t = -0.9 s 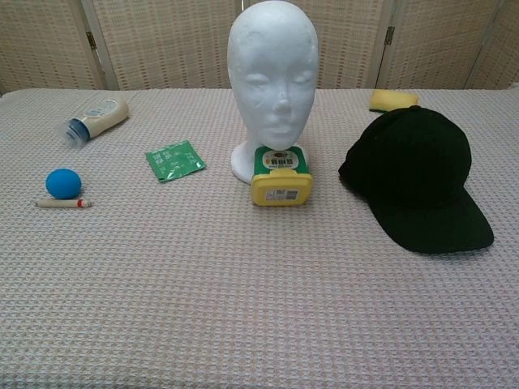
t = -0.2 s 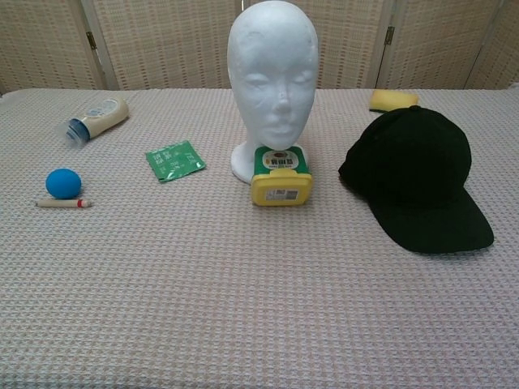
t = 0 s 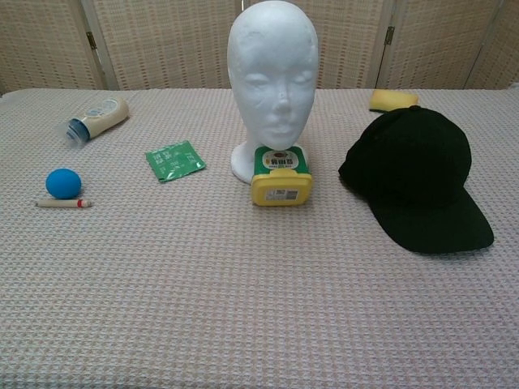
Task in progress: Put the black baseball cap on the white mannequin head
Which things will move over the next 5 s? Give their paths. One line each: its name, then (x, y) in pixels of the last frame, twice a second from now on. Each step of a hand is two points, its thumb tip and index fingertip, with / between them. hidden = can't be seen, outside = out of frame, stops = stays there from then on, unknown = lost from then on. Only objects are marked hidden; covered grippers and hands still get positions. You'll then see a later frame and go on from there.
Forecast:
black baseball cap: (415, 177) (415, 177) (415, 177) (408, 171) (403, 162) (426, 114) (425, 45) (386, 0) (298, 0) (278, 2) (275, 10)
right robot hand: outside (489, 278)/(463, 196) (459, 261)/(444, 188) (446, 241)/(434, 179) (440, 213)/(434, 172) (474, 123)/(467, 85) outside outside outside outside (297, 16)/(280, 0)

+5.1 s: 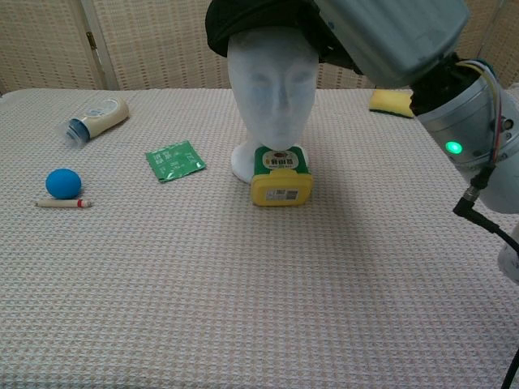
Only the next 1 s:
black baseball cap: (274, 12) (272, 39) (272, 57)
right robot hand: (297, 16)/(280, 0) (292, 58)/(272, 32) (303, 84)/(243, 3)

